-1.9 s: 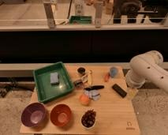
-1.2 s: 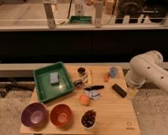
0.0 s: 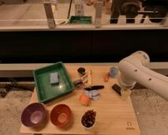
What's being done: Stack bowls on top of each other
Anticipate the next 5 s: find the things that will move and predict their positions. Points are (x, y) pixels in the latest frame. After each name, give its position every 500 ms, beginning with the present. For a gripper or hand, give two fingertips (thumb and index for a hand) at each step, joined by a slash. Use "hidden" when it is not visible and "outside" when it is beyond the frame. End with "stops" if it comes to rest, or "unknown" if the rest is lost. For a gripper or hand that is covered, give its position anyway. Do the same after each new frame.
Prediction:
human hand: outside outside outside outside outside (86, 16)/(87, 18) (86, 17)/(87, 19) outside outside outside (76, 19)/(79, 20)
robot's right gripper: (125, 98)/(118, 79) (121, 100)/(113, 81) (118, 101)/(109, 82) (112, 102)/(102, 84) (104, 104)/(94, 87) (97, 105)/(86, 88) (93, 106)/(81, 90) (91, 107)/(79, 91) (89, 107)/(77, 92) (87, 108)/(75, 93) (84, 108)/(72, 94)

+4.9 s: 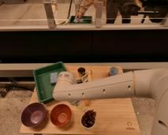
human hand: (76, 19)/(78, 20) (77, 18)/(79, 19) (79, 21)/(81, 23) (76, 22)/(77, 24) (73, 23)/(75, 24) (73, 22)/(75, 24) (74, 21)/(76, 23) (80, 19)/(81, 20) outside outside outside
robot's right gripper: (85, 108)/(72, 93) (82, 109)/(70, 94) (80, 109)/(68, 95) (78, 110)/(67, 95) (77, 111)/(66, 96) (76, 111)/(65, 97) (74, 111)/(63, 97) (73, 112)/(62, 97) (72, 112)/(62, 97) (72, 114)/(62, 99) (73, 116)/(63, 100)

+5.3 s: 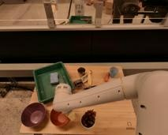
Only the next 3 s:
red bowl: (61, 115) (60, 116) (58, 117) (55, 120) (52, 122) (50, 123) (49, 124)
robot's right gripper: (73, 117)/(62, 101) (71, 118)/(62, 104) (70, 120)/(61, 105) (66, 119)/(60, 108) (64, 120)/(58, 110) (63, 119)/(58, 112) (64, 120)/(57, 109)

